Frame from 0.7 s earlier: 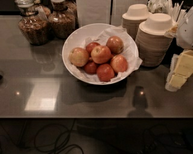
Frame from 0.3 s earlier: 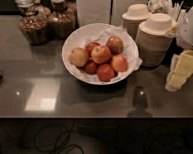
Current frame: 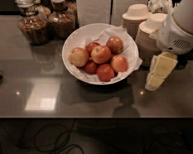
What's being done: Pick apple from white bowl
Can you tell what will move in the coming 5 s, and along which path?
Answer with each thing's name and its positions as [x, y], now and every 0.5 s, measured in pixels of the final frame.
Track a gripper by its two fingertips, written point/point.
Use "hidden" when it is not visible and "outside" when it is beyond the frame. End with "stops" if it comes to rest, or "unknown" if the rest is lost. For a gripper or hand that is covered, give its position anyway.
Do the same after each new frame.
robot gripper with yellow fingers: [150, 89]/[150, 37] [131, 87]/[134, 37] [122, 83]/[125, 34] [119, 78]/[121, 32] [116, 75]/[117, 32] [112, 74]/[111, 33] [107, 72]/[106, 35] [105, 70]/[103, 37] [102, 69]/[100, 40] [101, 67]/[98, 42] [100, 67]/[98, 43]

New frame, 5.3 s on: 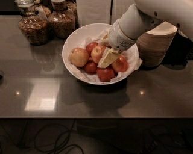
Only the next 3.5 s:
red-yellow apple: [101, 54] [101, 54] [101, 54] [101, 54] [102, 54] [104, 52] [102, 44] [100, 37]
robot gripper with yellow fingers: [100, 67]/[99, 43] [100, 65]/[99, 43] [100, 64]/[99, 43] [100, 64]/[99, 43] [101, 63]/[100, 43] [103, 62]/[102, 40] [102, 55]/[101, 31] [100, 50]/[99, 23]

